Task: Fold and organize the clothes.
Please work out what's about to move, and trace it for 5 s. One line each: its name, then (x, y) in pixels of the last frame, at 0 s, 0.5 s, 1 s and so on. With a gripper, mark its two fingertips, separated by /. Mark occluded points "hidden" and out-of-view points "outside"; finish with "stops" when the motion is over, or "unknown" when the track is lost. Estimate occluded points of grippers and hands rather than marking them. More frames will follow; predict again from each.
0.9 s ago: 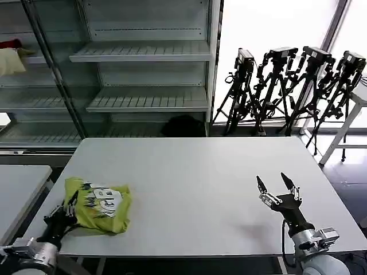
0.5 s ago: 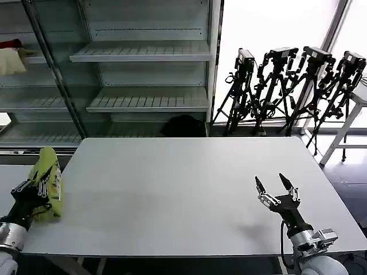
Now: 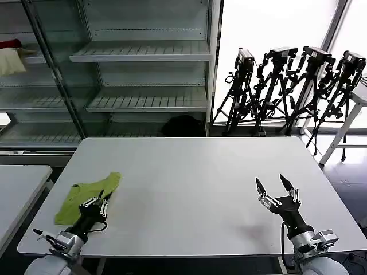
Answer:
lime green folded T-shirt: (87, 200) (115, 197) (131, 203) (131, 203) (131, 203) (134, 203) (137, 202) (145, 200) (175, 195) (192, 191) (192, 191)
robot's left gripper: (112, 187)/(112, 187) (131, 177)/(150, 187) (129, 157)/(152, 166) (100, 160)/(126, 166) (93, 167)/(119, 172) (92, 170)/(117, 174) (91, 172)/(117, 175) (90, 173)/(116, 176) (92, 175)/(117, 178) (93, 176)/(119, 180) (100, 183)/(125, 186)
robot's right gripper: (257, 175)/(278, 172) (252, 175)/(273, 172) (238, 175)/(258, 171) (183, 186)/(202, 182) (154, 202)/(173, 197) (156, 202)/(156, 202) (158, 199)/(158, 199) (170, 192)/(170, 192) (200, 183)/(218, 180) (235, 181)/(254, 178) (257, 175)/(279, 173)

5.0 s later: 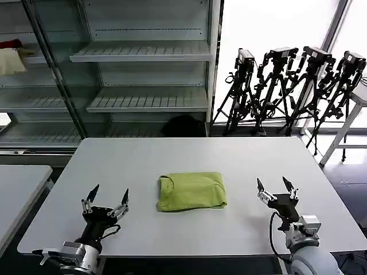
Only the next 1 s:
robot's left gripper: (100, 183)/(125, 186) (108, 198)/(133, 200) (108, 205)/(133, 207)
robot's right gripper: (257, 175)/(279, 173) (275, 200)/(301, 199) (275, 211)/(303, 210)

